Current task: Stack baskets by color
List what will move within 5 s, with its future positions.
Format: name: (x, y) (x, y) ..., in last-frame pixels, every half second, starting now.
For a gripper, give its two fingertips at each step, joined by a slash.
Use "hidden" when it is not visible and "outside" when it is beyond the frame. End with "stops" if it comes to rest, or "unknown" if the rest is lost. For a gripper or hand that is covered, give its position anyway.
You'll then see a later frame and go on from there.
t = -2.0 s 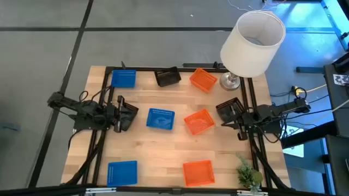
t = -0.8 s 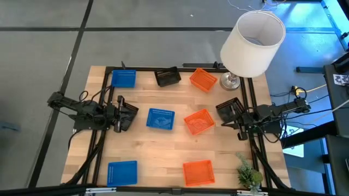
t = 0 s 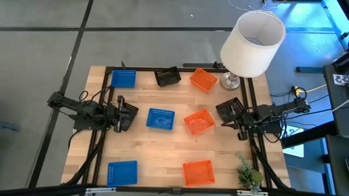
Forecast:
robot's left gripper: (136, 113)/(136, 113) (136, 113)/(136, 113) (135, 103)/(135, 103) (140, 113)/(140, 113) (142, 118)/(142, 118) (143, 116)/(143, 119) (152, 120)/(152, 124) (156, 129)/(156, 132) stops

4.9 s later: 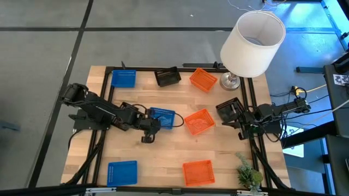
blue plastic basket: (161, 118) (158, 115) (147, 94) (134, 79) (126, 77) (121, 77) (126, 79) (130, 82) stops
blue plastic basket: (124, 78) (124, 78) (124, 78) (124, 78) (124, 78) (124, 78) (126, 80) (130, 82) stops
robot's left gripper: (157, 126)/(157, 129) (158, 127)/(158, 127) (144, 106)/(144, 106) (134, 88)/(134, 88) (124, 80)/(124, 80) (116, 83)/(116, 83) (123, 86)/(123, 86) (129, 85)/(129, 85) (131, 88)/(132, 89) (132, 112)/(132, 115) (131, 138)/(131, 141)
robot's right gripper: (222, 124)/(222, 124) (221, 117)/(221, 117) (227, 104)/(227, 104) (229, 102)/(229, 102) (229, 102)/(229, 101) (229, 99)/(229, 98) (229, 98)/(229, 98) (229, 98)/(229, 98) (229, 98)/(229, 98) (229, 106)/(229, 106) (223, 113)/(223, 113)

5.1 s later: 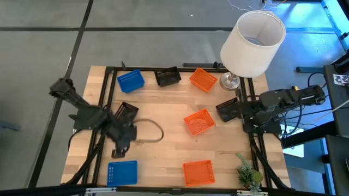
blue plastic basket: (122, 173) (122, 173) (122, 173) (122, 173) (122, 173) (126, 152) (131, 125) (136, 99) (135, 94) (133, 89) (132, 83)
robot's left gripper: (130, 143)/(129, 146) (128, 155)/(128, 158) (129, 163)/(129, 165) (128, 160)/(128, 163) (129, 160)/(129, 163) (128, 162)/(128, 162) (139, 132)/(139, 132) (133, 89)/(133, 89) (124, 69)/(124, 69) (129, 72)/(129, 72) (131, 74)/(131, 74)
robot's right gripper: (221, 114)/(221, 114) (217, 115)/(217, 115) (217, 115)/(217, 115) (217, 115)/(217, 115) (217, 115)/(217, 115) (217, 115)/(217, 115) (217, 113)/(217, 113) (217, 101)/(217, 101) (218, 95)/(218, 95) stops

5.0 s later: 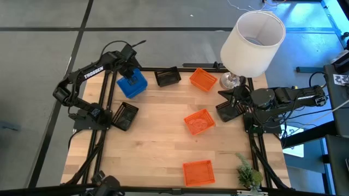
robot's left gripper: (131, 74)/(131, 74) (129, 72)/(131, 74) (133, 71)/(133, 72) (130, 75)/(130, 75) (132, 81)/(132, 81) (128, 106)/(128, 106) (128, 111)/(128, 111) stops
robot's right gripper: (218, 93)/(218, 92) (218, 93)/(218, 92) (218, 93)/(218, 92) (218, 93)/(218, 92) (217, 93)/(217, 93) (214, 101)/(214, 101) (213, 112)/(213, 111) (199, 117)/(198, 110) (194, 120)/(192, 114) (193, 118)/(191, 112) (194, 115)/(194, 115)

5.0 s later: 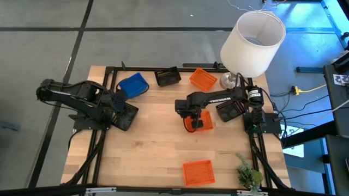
orange plastic basket: (198, 121) (196, 94) (198, 79) (200, 77) (201, 79) (202, 80) (201, 84) (199, 90) (196, 96) stops
orange plastic basket: (203, 80) (203, 80) (203, 80) (203, 80) (203, 80) (203, 81) (202, 84) (199, 90) (196, 97) (196, 100) (195, 100)
robot's right gripper: (194, 115)/(194, 115) (193, 85)/(193, 85) (202, 67)/(203, 67) (203, 67)/(203, 67) (205, 70)/(205, 70) (204, 70)/(204, 70) (205, 71)/(205, 71) (205, 76)/(205, 76) (197, 89)/(197, 89) stops

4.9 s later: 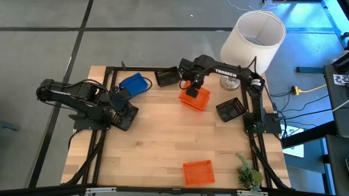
orange plastic basket: (195, 95) (195, 99) (195, 100) (195, 101) stops
robot's left gripper: (133, 106)/(133, 106) (133, 106)/(133, 106) (133, 106)/(133, 106) (133, 106)/(133, 106) (133, 108)/(133, 108) (133, 109)/(133, 109) (133, 108)/(133, 108) (133, 107)/(133, 107) (133, 111)/(133, 111) (133, 116)/(133, 116) (132, 118)/(132, 118)
robot's right gripper: (195, 88)/(195, 88) (196, 92)/(196, 92) (195, 92)/(196, 91) (194, 94)/(195, 93) (197, 95)/(197, 94) (195, 95)/(196, 93) (193, 106)/(194, 104) (202, 124)/(201, 121) (214, 144)/(212, 141) (200, 159)/(198, 155) (196, 165)/(194, 161)

